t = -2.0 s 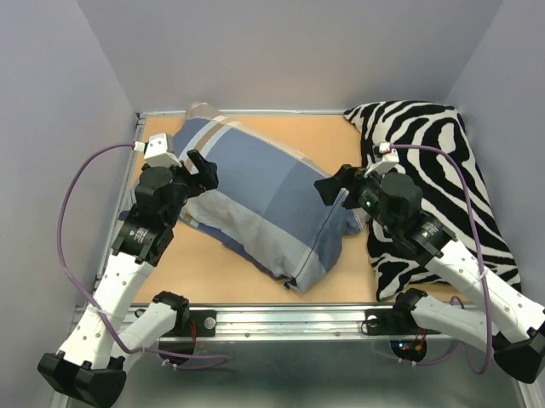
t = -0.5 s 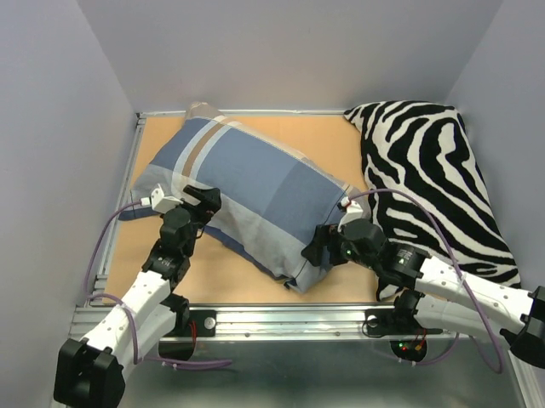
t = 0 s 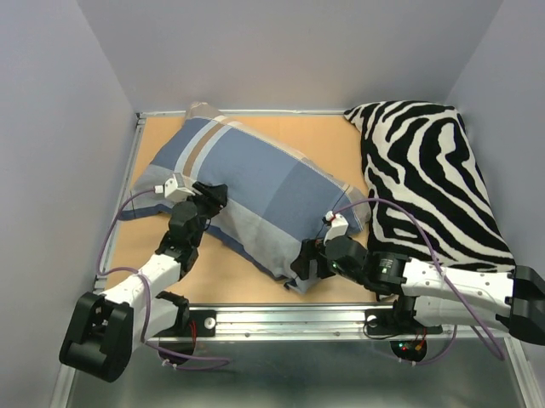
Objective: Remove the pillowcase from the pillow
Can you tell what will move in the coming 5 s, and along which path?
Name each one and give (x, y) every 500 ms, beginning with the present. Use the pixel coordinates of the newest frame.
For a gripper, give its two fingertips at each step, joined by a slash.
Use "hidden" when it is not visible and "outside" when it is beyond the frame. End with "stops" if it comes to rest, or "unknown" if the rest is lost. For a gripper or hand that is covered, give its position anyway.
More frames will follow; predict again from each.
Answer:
blue striped pillowcase: (247, 194) (245, 194) (177, 170) (238, 175) (226, 187) (224, 181) stops
robot's left gripper: (214, 191)/(224, 185) (210, 174)/(210, 174) (208, 106)/(208, 106) (260, 133)/(265, 132) (238, 121)/(261, 119) (232, 186)/(255, 186) (247, 186)/(252, 186) (240, 158)/(240, 158) (238, 148)/(238, 148) (243, 150)/(243, 150) (244, 151)/(244, 151)
robot's right gripper: (291, 265)/(315, 259) (299, 246)/(299, 246) (278, 204)/(278, 204) (315, 189)/(321, 190) (316, 180)/(338, 186) (301, 173)/(324, 174) (278, 218)/(299, 216) (300, 219)/(303, 219) (307, 230)/(320, 229) (269, 180)/(293, 175) (277, 178)/(277, 178)

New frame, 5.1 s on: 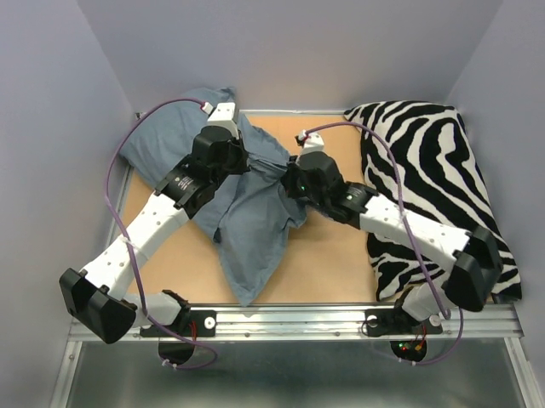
blue striped pillowcase: (221, 178) (226, 186) (232, 192) stops
robot's left gripper: (245, 152)/(245, 152) (238, 149)/(238, 149) (234, 165)/(234, 165) (237, 168)/(237, 168) (237, 161)/(237, 161) (236, 159)/(236, 159) (244, 152)/(266, 155) (278, 181)/(300, 190) (277, 193)/(302, 205) (287, 198)/(287, 198) (287, 197)/(287, 197)
robot's right gripper: (284, 179)/(284, 179) (311, 207)/(311, 207) (316, 232)/(321, 232) (287, 190)/(315, 189) (313, 213)/(320, 213) (308, 229)/(325, 231) (304, 224)/(306, 224) (304, 223)/(306, 223) (305, 221)/(307, 221) (304, 217)/(326, 218) (307, 197)/(318, 197)

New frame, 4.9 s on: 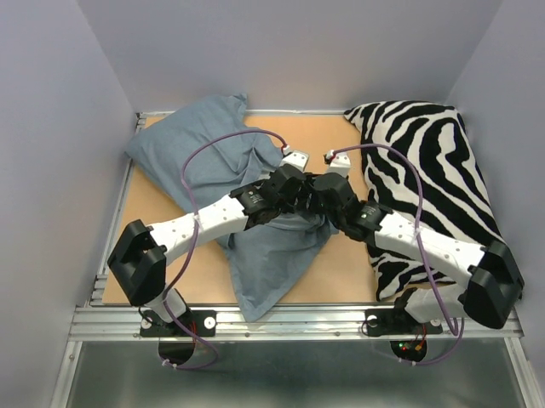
blue striped pillowcase: (233, 192) (230, 193) (224, 195) (218, 194) (217, 190) (221, 169) (220, 170) (220, 169) (221, 164) (217, 160) (209, 158)
white pillow: (235, 185) (233, 184) (228, 182) (224, 180) (225, 175) (228, 159) (229, 160) (229, 157) (226, 150) (220, 146) (212, 138)
robot's left gripper: (288, 198)/(288, 198) (281, 193)/(281, 193) (261, 184)/(261, 184) (240, 178)/(240, 178) (251, 159)/(251, 159) (268, 140)/(268, 140) (280, 143)/(280, 143) (284, 140)/(284, 140) (273, 119)/(273, 119) (264, 112)/(264, 112) (235, 79)/(235, 79)
robot's right gripper: (299, 194)/(320, 194) (332, 191)/(335, 192) (313, 193)/(319, 194) (302, 190)/(312, 191) (298, 205)/(303, 205) (311, 211)/(330, 212) (284, 227)/(305, 223) (285, 234)/(290, 233) (299, 246)/(301, 246) (305, 247)/(305, 247) (310, 246)/(310, 246)

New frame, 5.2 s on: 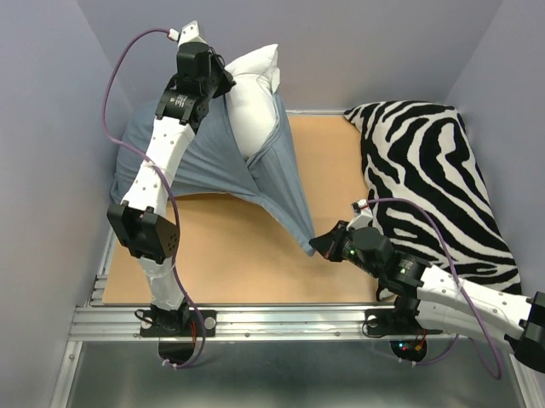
blue striped pillowcase: (206, 157) (203, 158) (199, 160) (199, 161) (199, 164) (198, 167) (196, 172) (190, 183) (196, 185) (204, 185) (210, 183)
white pillow: (208, 134) (203, 137) (199, 141) (199, 142) (199, 145) (198, 147) (198, 152) (205, 168) (213, 176) (221, 180) (228, 181)
robot's left gripper: (228, 75)/(228, 75) (222, 81)/(222, 81) (216, 84)/(216, 84) (214, 87)/(214, 87) (212, 88)/(212, 88) (210, 89)/(210, 89) (210, 95)/(210, 95) (239, 115)/(239, 115) (272, 150)/(272, 150) (285, 154)/(285, 154) (299, 160)/(299, 160)
robot's right gripper: (309, 245)/(309, 245) (312, 245)/(312, 245) (317, 244)/(317, 244) (323, 244)/(323, 244) (327, 242)/(327, 242) (330, 240)/(330, 240) (331, 241)/(331, 241) (296, 226)/(321, 224) (309, 170)/(334, 173) (296, 201)/(310, 205) (296, 200)/(304, 204)

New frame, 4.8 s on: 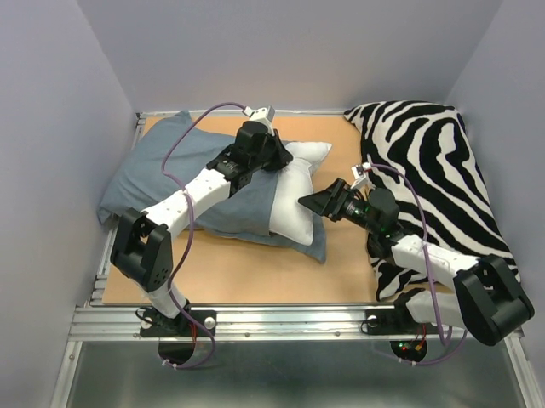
blue striped pillowcase: (208, 184) (213, 180) (221, 173) (228, 176) (236, 179) (239, 180) (249, 172) (253, 173) (254, 173) (253, 173) (258, 172)
white pillow: (225, 182) (232, 179) (239, 174) (248, 176) (256, 178) (260, 179) (274, 166) (278, 167) (278, 167) (278, 166) (289, 164)
robot's left gripper: (292, 157)/(292, 157) (303, 163)/(303, 163) (309, 167)/(311, 167) (236, 117)/(258, 113) (223, 132)/(248, 135) (239, 143)/(241, 143) (209, 134)/(209, 134) (218, 129)/(240, 132) (239, 141)/(253, 143) (234, 138)/(234, 138) (174, 134)/(174, 134)
robot's right gripper: (298, 201)/(307, 205) (294, 202)/(303, 207) (299, 201)/(299, 202) (314, 200)/(316, 200) (318, 204)/(320, 204) (319, 201)/(321, 202) (328, 170)/(330, 171) (331, 171)/(333, 172) (330, 172)/(333, 172) (331, 171)/(334, 171) (354, 164)/(357, 164)

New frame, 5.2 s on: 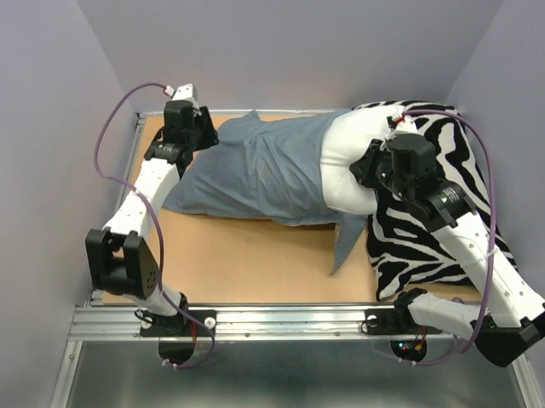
blue striped pillowcase: (260, 172) (262, 172) (261, 171) (247, 170) (227, 169) (221, 168) (234, 173) (241, 179) (237, 179) (234, 177) (213, 178)
white pillow: (294, 163) (292, 164) (291, 163) (293, 157) (293, 145) (290, 141) (301, 148) (307, 155) (303, 155) (298, 156) (279, 161)
robot's left gripper: (202, 136)/(215, 133) (235, 146)/(253, 144) (245, 148)/(251, 147) (199, 131)/(199, 131) (171, 138)/(171, 138) (164, 135)/(164, 135) (190, 147)/(210, 142) (214, 209)/(229, 199) (231, 206)/(245, 198) (210, 183)/(210, 183) (147, 174)/(147, 174)
robot's right gripper: (352, 165)/(355, 165) (348, 166)/(351, 166) (346, 166)/(349, 166) (347, 152)/(350, 153) (354, 139)/(357, 139) (358, 130)/(362, 131) (358, 148)/(362, 148) (357, 146)/(361, 147) (357, 147)/(360, 148) (357, 147)/(361, 148) (356, 141)/(360, 142)

